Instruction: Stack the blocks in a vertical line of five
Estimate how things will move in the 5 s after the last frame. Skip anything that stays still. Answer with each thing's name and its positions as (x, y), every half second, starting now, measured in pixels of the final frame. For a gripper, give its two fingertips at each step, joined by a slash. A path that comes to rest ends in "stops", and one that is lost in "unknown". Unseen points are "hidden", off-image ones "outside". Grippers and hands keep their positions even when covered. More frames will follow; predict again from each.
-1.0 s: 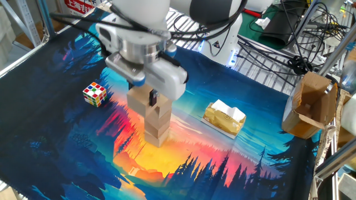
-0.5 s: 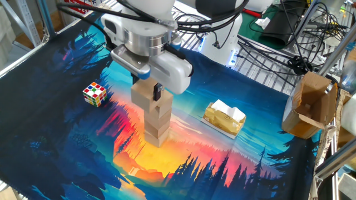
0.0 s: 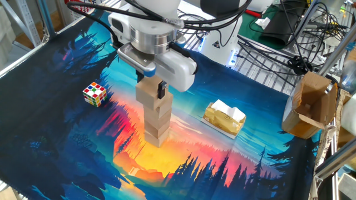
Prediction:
wooden block: (151, 92) (154, 91) (155, 90) stops
gripper: (143, 84)/(159, 95) (145, 82)/(161, 93) (147, 81)/(163, 92) (149, 81)/(164, 91) (150, 81)/(165, 91) (150, 81)/(166, 91) (150, 80)/(165, 92) (151, 80)/(165, 92) (151, 80)/(165, 92) (151, 80)/(165, 92) (145, 77)/(167, 95)

